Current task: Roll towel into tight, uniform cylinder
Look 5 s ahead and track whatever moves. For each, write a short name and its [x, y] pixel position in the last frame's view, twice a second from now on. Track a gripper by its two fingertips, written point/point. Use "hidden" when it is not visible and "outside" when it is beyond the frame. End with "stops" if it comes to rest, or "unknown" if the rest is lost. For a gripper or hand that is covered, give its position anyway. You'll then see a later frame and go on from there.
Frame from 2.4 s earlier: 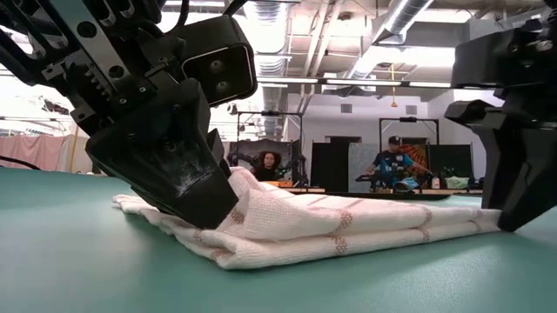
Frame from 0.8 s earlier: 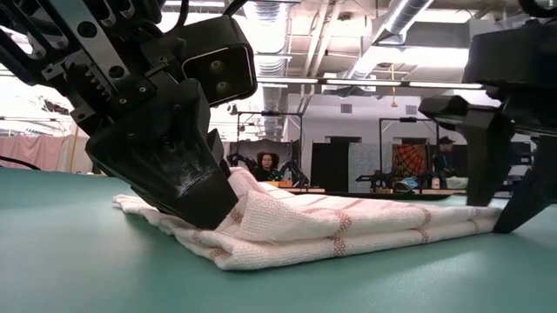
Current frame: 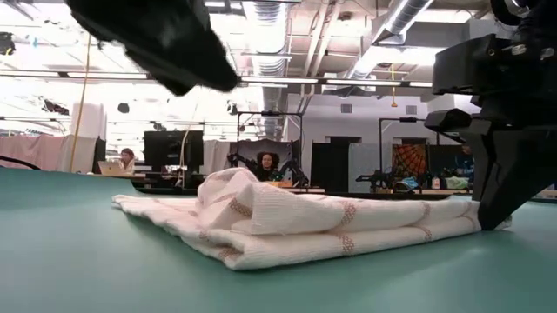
white towel with red checks: [298, 223] [298, 223] [298, 223] [295, 221] [295, 219] [300, 201] [284, 159] [252, 110] [254, 95] [269, 117] [279, 142]
robot's left gripper: [261, 80]/[261, 80] [308, 39]/outside [351, 169]/[340, 175] [280, 239]/[273, 274] [221, 284]/[219, 293] [211, 230]/[211, 231] [234, 76]/[234, 76] outside [220, 7]/[220, 7] [235, 38]/[235, 38] [215, 112]/[215, 112]
robot's right gripper: [481, 247]/[480, 247] [475, 246]/[474, 246] [474, 246]/[473, 245] [474, 246]/[472, 245] [475, 246]/[473, 245] [459, 208]/[458, 207] [396, 115]/[395, 115] [340, 25]/[340, 25] [320, 23]/[320, 23] [323, 50]/[323, 50] [346, 93]/[346, 93]

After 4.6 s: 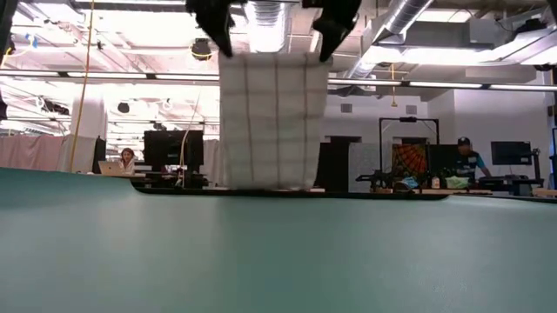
white towel with red checks: [272, 122] [281, 147] [290, 172] [277, 185] [280, 191] [283, 193] [285, 194] [285, 194] [285, 194] [287, 192] [290, 188]
robot's left gripper: [232, 57]/[232, 57] [210, 118]/[210, 118] [201, 138]/[201, 138] [198, 170]/[198, 170] [217, 164]/[217, 164] [217, 191]/[217, 191] [225, 158]/[223, 156] [210, 145]/[209, 144] [248, 151]/[248, 151] [243, 168]/[243, 168] [255, 89]/[255, 89]
robot's right gripper: [323, 58]/[323, 58] [354, 100]/[354, 99] [401, 152]/[401, 152] [367, 162]/[367, 162] [381, 192]/[381, 192] [378, 203]/[378, 203] [377, 203]/[377, 203] [375, 202]/[375, 202] [373, 202]/[373, 202] [372, 202]/[372, 202] [369, 187]/[369, 187]

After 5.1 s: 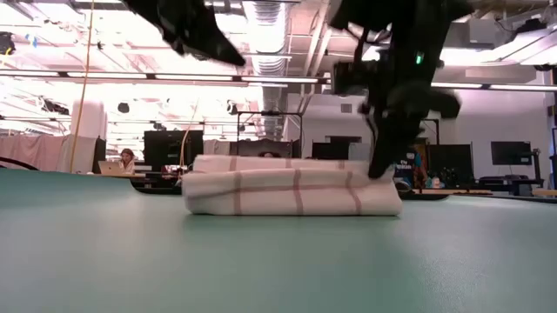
white towel with red checks: [291, 188] [301, 184] [305, 194] [306, 199] [307, 204] [308, 208] [308, 208] [311, 208] [314, 208] stops
robot's left gripper: [252, 63]/[252, 63] [256, 93]/[256, 93] [277, 142]/[277, 142] [275, 164]/[275, 164] [253, 118]/[253, 118] [211, 129]/[182, 137] [219, 170]/[186, 192] [224, 205]/[192, 233] [195, 233]/[194, 234] [192, 236]/[191, 237] [191, 237]/[189, 238]
robot's right gripper: [373, 174]/[372, 174] [396, 144]/[396, 144] [414, 170]/[410, 169] [432, 148]/[409, 151] [427, 209]/[380, 191] [408, 213]/[372, 195] [399, 213]/[369, 198] [398, 212]/[372, 199] [433, 219]/[399, 205] [445, 223]/[397, 201] [455, 252]/[429, 234]

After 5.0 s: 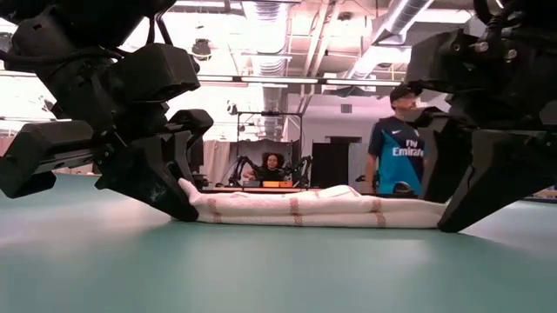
white towel with red checks: [317, 208] [308, 198] [299, 189] [296, 191] [295, 195] [292, 198] [287, 198] [289, 199] [290, 200] stops
robot's left gripper: [191, 237]/[189, 238] [205, 209]/[205, 209] [203, 179]/[203, 179] [224, 177]/[224, 177] [225, 185]/[225, 185] [225, 190]/[226, 189] [204, 158]/[204, 150] [264, 155]/[263, 155] [250, 189]/[250, 189] [239, 203]/[239, 203] [240, 202]/[240, 202]
robot's right gripper: [455, 252]/[429, 234] [453, 234]/[451, 233] [435, 162]/[434, 162] [402, 173]/[402, 173] [402, 193]/[402, 193] [394, 198]/[394, 198] [398, 224]/[398, 223] [398, 225]/[398, 224] [399, 225]/[399, 225] [376, 168]/[375, 168] [391, 111]/[378, 114]

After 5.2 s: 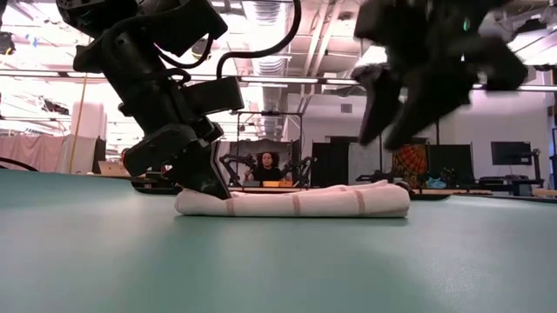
white towel with red checks: [292, 203] [292, 203] [296, 203] [295, 198] [289, 192] [279, 192] [275, 192] [267, 192] [255, 191] stops
robot's left gripper: [240, 202]/[240, 202] [239, 203]/[239, 203] [235, 209]/[235, 209] [220, 217]/[220, 217] [218, 217]/[218, 217] [209, 192]/[209, 192] [235, 83]/[235, 83] [237, 135]/[237, 135] [202, 197]/[202, 197] [215, 157]/[215, 157] [226, 138]/[226, 138]
robot's right gripper: [391, 143]/[364, 140] [392, 221]/[368, 203] [392, 212]/[391, 211] [389, 165]/[388, 165] [373, 192]/[372, 192] [369, 215]/[368, 216] [362, 216]/[361, 216] [349, 214]/[349, 214] [339, 211]/[339, 212] stops

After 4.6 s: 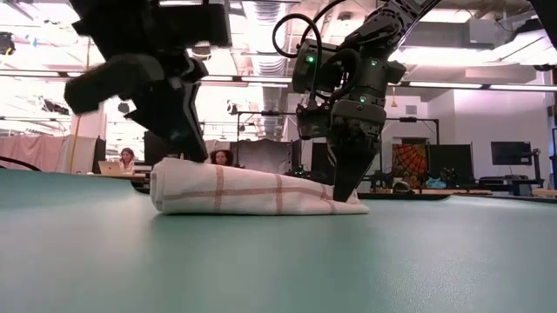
robot's left gripper: [218, 153]/[218, 153] [225, 155]/[225, 155] [211, 177]/[211, 177] [207, 172]/[207, 172] [194, 204]/[194, 204] [188, 208]/[188, 208] [188, 209]/[188, 209] [187, 210]/[187, 210] [188, 211]/[188, 211] [188, 211]/[188, 211] [194, 218]/[194, 218]
robot's right gripper: [340, 211]/[340, 212] [340, 211]/[340, 212] [340, 211]/[340, 212] [341, 211]/[341, 212] [341, 211]/[341, 212] [339, 197]/[339, 198] [332, 139]/[328, 142] [332, 153]/[326, 153] [337, 222]/[332, 220] [341, 231]/[338, 231] [346, 236]/[346, 237]

